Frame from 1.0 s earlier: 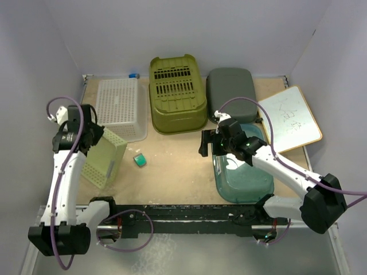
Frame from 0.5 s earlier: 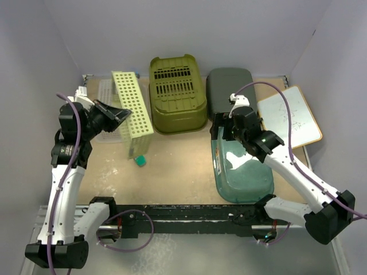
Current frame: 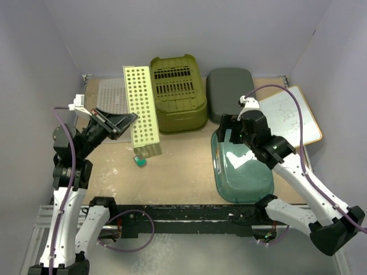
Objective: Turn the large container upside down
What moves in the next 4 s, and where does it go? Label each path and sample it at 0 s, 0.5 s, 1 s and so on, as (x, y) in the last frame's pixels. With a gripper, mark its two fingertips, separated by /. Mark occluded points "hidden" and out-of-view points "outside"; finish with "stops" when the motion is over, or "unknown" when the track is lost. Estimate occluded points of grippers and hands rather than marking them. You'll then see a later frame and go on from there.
light green perforated basket: (142, 112) (173, 139) (183, 151) (187, 158) (180, 155) (184, 162) (188, 168) stops
robot's left gripper: (135, 114)/(136, 114) (169, 139)/(169, 139) (188, 150)/(188, 150) (182, 158)/(182, 158) (166, 154)/(167, 152) (141, 162)/(157, 154) (121, 120)/(142, 113) (126, 111)/(146, 106) (124, 110)/(145, 104)
robot's right gripper: (218, 131)/(239, 131) (219, 136)/(240, 136) (224, 139)/(245, 140) (225, 139)/(246, 140) (224, 141)/(245, 142) (221, 142)/(242, 143) (221, 143)/(241, 145) (218, 136)/(238, 137) (218, 132)/(238, 133)

